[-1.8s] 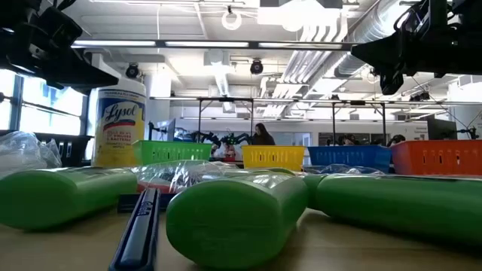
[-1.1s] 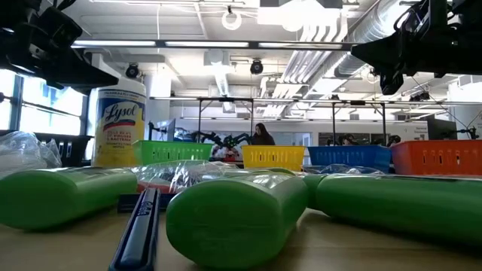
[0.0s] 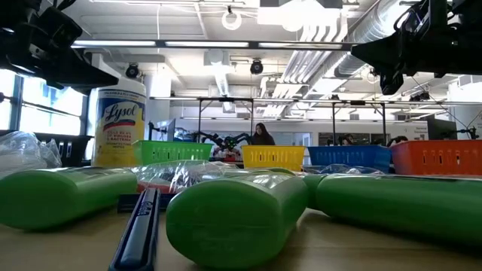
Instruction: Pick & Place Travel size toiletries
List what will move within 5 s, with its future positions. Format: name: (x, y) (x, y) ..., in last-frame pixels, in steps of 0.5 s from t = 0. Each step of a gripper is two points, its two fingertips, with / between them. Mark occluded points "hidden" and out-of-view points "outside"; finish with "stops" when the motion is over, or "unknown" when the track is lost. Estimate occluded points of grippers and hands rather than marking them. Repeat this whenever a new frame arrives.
robot's left gripper: (116, 84)/(116, 84) (116, 85)/(116, 85) (116, 84)/(116, 84) (116, 84)/(116, 84) (116, 84)/(116, 84) (119, 74)/(119, 74) (122, 57)/(122, 57) (123, 37)/(123, 37) (123, 41)/(123, 41) stops
robot's right gripper: (351, 52)/(351, 52) (351, 52)/(351, 52) (351, 52)/(351, 52) (351, 52)/(351, 52) (351, 52)/(351, 52) (351, 51)/(351, 52) (351, 53)/(351, 53) (346, 46)/(346, 47) (324, 31)/(324, 31) (421, 20)/(421, 20) outside

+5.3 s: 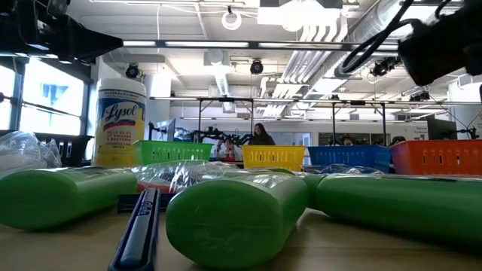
blue toothbrush in clear wrapper: hidden hidden hidden (426, 170) (389, 69) (339, 33) (279, 74) (261, 108) (260, 126) (259, 136) (255, 144)
robot's right gripper: outside outside outside (469, 195)/(470, 196) (364, 57)/(364, 58) outside (265, 65)/(265, 65) (252, 109)/(252, 109) (258, 122)/(258, 122) (257, 131)/(260, 134) (250, 110)/(256, 118)

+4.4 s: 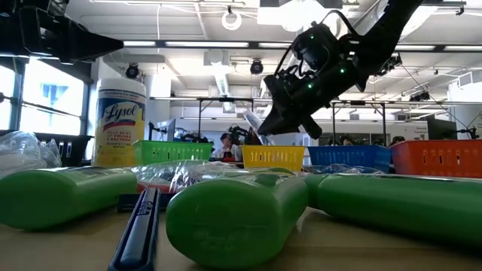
blue toothbrush in clear wrapper: (260, 135) (256, 143) (254, 148) stops
blue disposable razor: (139, 228) (139, 228) (139, 228) (139, 228) (139, 228) (139, 228) (139, 228) (139, 228) (139, 228) (139, 228) (143, 136)
robot's left gripper: (123, 45)/(123, 45) (123, 46)/(123, 46) (123, 48)/(123, 48) (123, 46)/(123, 46) (124, 43)/(124, 43) (123, 54)/(123, 54) (163, 29)/(153, 24) (181, 58)/(151, 64) (134, 65)/(49, 59) (163, 143)/(51, 163) (143, 197)/(24, 216)
robot's right gripper: (258, 132)/(260, 134) (249, 118)/(256, 125) outside (358, 4)/(358, 4) (363, 22)/(363, 22) (362, 23)/(362, 23) (366, 18)/(366, 18) (367, 24)/(367, 24) (370, 21)/(370, 21) (368, 25)/(368, 25) (368, 25)/(368, 25)

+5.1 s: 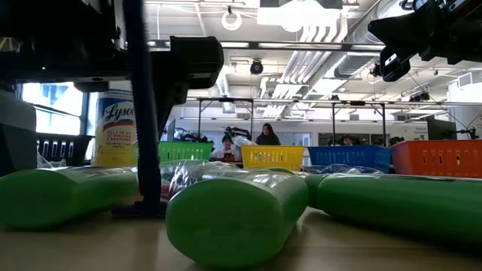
green shampoo bottle: (65, 197) (50, 193) (97, 95) (92, 54) (73, 32) (99, 53) (136, 84) (174, 116) hidden hidden hidden
blue disposable razor: (144, 113) (183, 165) (196, 174) stops
robot's left gripper: (138, 201)/(20, 220) (101, 209)/(54, 215) (135, 120)/(99, 128) (118, 12)/(91, 10) (82, 17)/(59, 6) (128, 2)/outside (186, 38)/(179, 44) (187, 120)/(175, 125) (180, 144)/(167, 148) (177, 147)/(163, 151) (181, 144)/(157, 152)
robot's right gripper: (368, 25)/(368, 25) (368, 25)/(368, 25) (368, 25)/(368, 25) (368, 25)/(368, 25) (368, 25)/(368, 26) (361, 38)/(361, 38) (360, 35)/(360, 35) stops

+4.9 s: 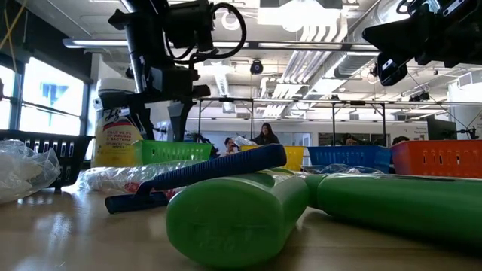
blue disposable razor: (197, 174) (197, 174) (197, 174) (197, 174) (197, 174) (197, 174) (197, 174) (197, 174) (197, 174) (197, 174) (212, 178)
green shampoo bottle: (236, 218) (236, 218) (236, 218) (236, 218) (236, 218) (236, 218) (236, 218) (236, 218) (236, 218) (237, 218) (333, 223)
green shampoo bottle: (407, 207) (407, 207) (407, 207) (407, 207) (407, 207) (407, 207) (407, 207) (407, 207) (407, 207) (407, 207) (417, 210)
robot's left gripper: (181, 145)/(157, 152) (170, 91)/(147, 93) outside (129, 61)/(129, 61) (138, 76)/(138, 76) (133, 88)/(133, 88) (133, 88)/(133, 88) (131, 91)/(131, 91) stops
robot's right gripper: (362, 32)/(362, 33) (363, 32)/(362, 33) (363, 32)/(362, 33) (362, 34)/(361, 34) (359, 46)/(358, 47) (355, 49)/(355, 49) (321, 29)/(321, 30) outside/(247, 43) (198, 63)/(213, 109) (180, 106)/(201, 148) (178, 150)/(198, 176)

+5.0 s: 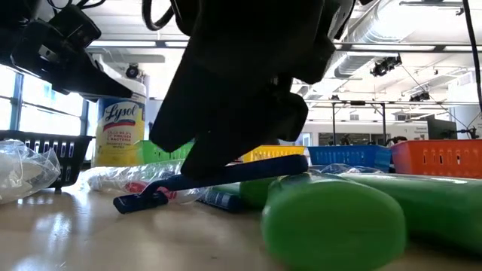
blue disposable razor: (212, 178) (197, 195) (197, 195) (199, 179) (204, 95) (171, 23) (120, 42) (70, 68) (45, 98) (39, 116) hidden
green shampoo bottle: (333, 223) (285, 218) stops
green shampoo bottle: (417, 210) (428, 216) stops
robot's left gripper: (132, 92)/(132, 92) (132, 93)/(132, 93) (132, 94)/(132, 94) (131, 97)/(131, 97) (131, 95)/(131, 95) (76, 8)/(76, 8) outside outside outside outside outside
robot's right gripper: (178, 150)/(198, 176) (174, 139)/(187, 156) (194, 186)/(201, 179) (204, 207)/(207, 199) (189, 71)/(190, 73) outside (102, 15)/(103, 18) (56, 37)/(58, 40) (17, 80)/(20, 82) (23, 92)/(33, 100) (11, 25)/(24, 43)

